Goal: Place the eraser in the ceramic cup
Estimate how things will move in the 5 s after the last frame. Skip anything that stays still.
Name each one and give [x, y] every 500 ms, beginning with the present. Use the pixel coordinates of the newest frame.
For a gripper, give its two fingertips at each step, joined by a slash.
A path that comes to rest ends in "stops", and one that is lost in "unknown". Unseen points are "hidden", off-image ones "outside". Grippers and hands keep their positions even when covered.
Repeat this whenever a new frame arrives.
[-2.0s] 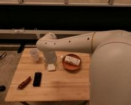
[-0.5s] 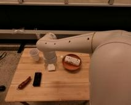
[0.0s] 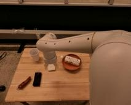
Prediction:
robot's right gripper: [45, 70]/[58, 68] [45, 70]/[58, 68] [38, 72]/[51, 69] [26, 77]/[40, 73] [28, 77]/[40, 75] [29, 78]/[40, 76] [31, 77]/[42, 76] [33, 76]/[44, 75] [33, 77]/[44, 75] [31, 78]/[42, 76] [32, 78]/[43, 76]

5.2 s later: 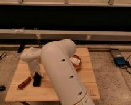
black eraser: [37, 79] [37, 77] [33, 67] [28, 57] [27, 55] [28, 54] [28, 52] [29, 49] [31, 49] [32, 47] [33, 47]
robot's right gripper: [32, 78]/[43, 77] [36, 76]/[39, 75] [33, 65]/[34, 65] [27, 54]/[28, 54] [25, 52]/[26, 52] [25, 52]/[26, 52] [26, 47]/[28, 47] [27, 46]/[28, 46] [29, 46]/[30, 46] [30, 44]/[31, 44] [28, 44]/[34, 43]

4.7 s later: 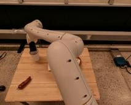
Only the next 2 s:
black eraser: [33, 47] [33, 47] [33, 48] [35, 55] [35, 55]
robot's right gripper: [30, 43]/[32, 43] [26, 45]/[36, 43] [24, 46]/[37, 43] [23, 43]/[37, 41] [22, 40]/[35, 38]

